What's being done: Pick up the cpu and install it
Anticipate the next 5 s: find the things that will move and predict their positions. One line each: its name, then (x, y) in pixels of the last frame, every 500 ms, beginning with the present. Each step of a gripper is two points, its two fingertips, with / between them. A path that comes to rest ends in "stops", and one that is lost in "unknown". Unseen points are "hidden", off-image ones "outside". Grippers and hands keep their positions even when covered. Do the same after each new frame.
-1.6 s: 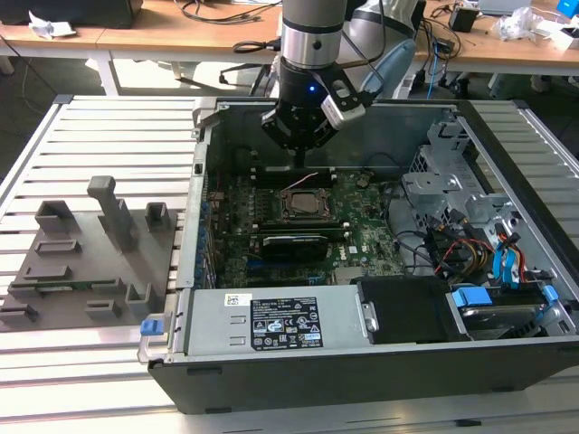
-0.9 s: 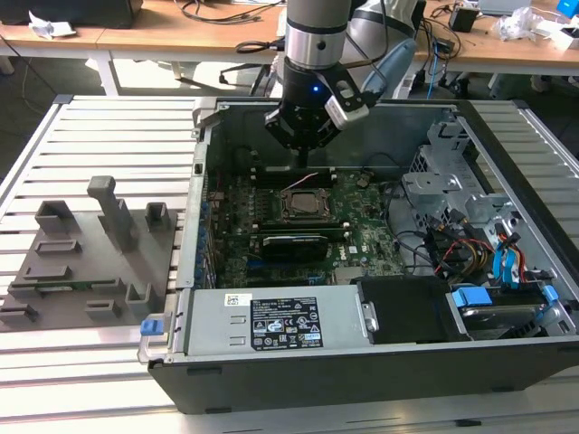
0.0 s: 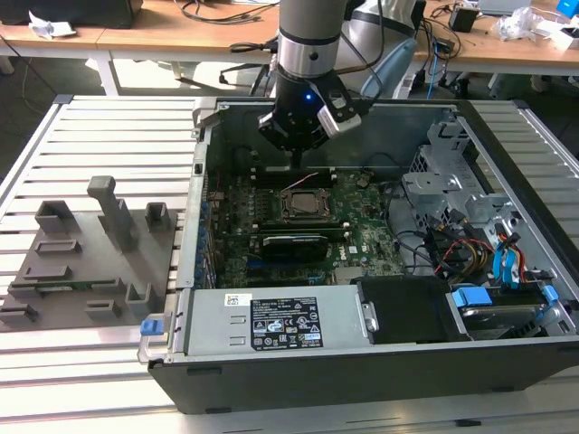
gripper: (295, 166)/(294, 166) (294, 171)/(294, 171) (293, 176)/(293, 176) (293, 181)/(293, 181) (294, 183)/(293, 183) (300, 185)/(300, 185) (303, 186)/(302, 186) (305, 187)/(304, 187) (308, 188)/(307, 188) stops

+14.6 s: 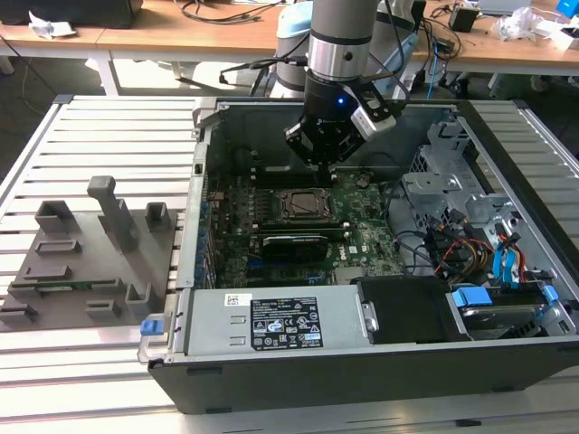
gripper: (320, 182)/(319, 182) (320, 182)/(319, 182) (321, 186)/(320, 186) (322, 193)/(321, 193) (321, 198)/(320, 198) (319, 202)/(319, 202) (318, 208)/(317, 208) (317, 208)/(317, 208) (316, 206)/(316, 206) (312, 209)/(312, 210) (311, 214)/(311, 214)

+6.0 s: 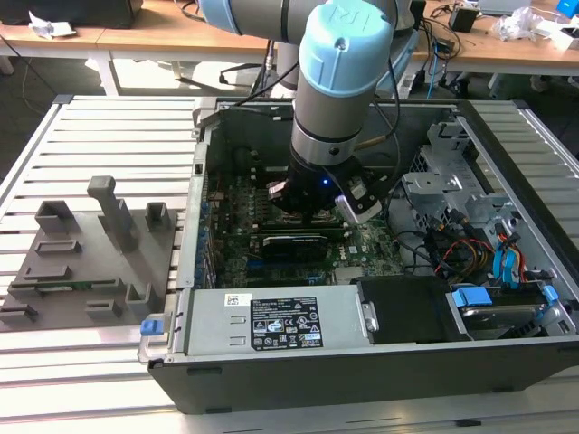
gripper: (306, 220)/(305, 220) (302, 224)/(302, 224) (295, 224)/(294, 224) (284, 222)/(284, 222) (276, 220)/(276, 220) (276, 216)/(275, 216) (276, 213)/(275, 213) (280, 207)/(279, 207) (286, 204)/(286, 204) (297, 208)/(296, 208) (304, 210)/(303, 210)

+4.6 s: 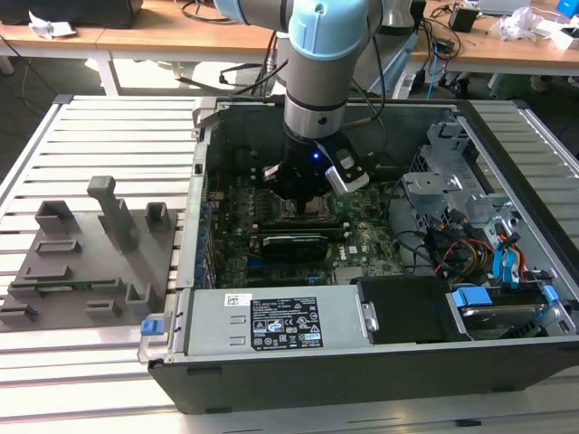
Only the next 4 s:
gripper: (298, 210)/(298, 210) (305, 209)/(304, 209) (306, 203)/(306, 203) (306, 200)/(306, 200) (307, 195)/(307, 195) (308, 191)/(307, 191) (308, 188)/(308, 188) (308, 185)/(308, 185) (309, 180)/(309, 180)

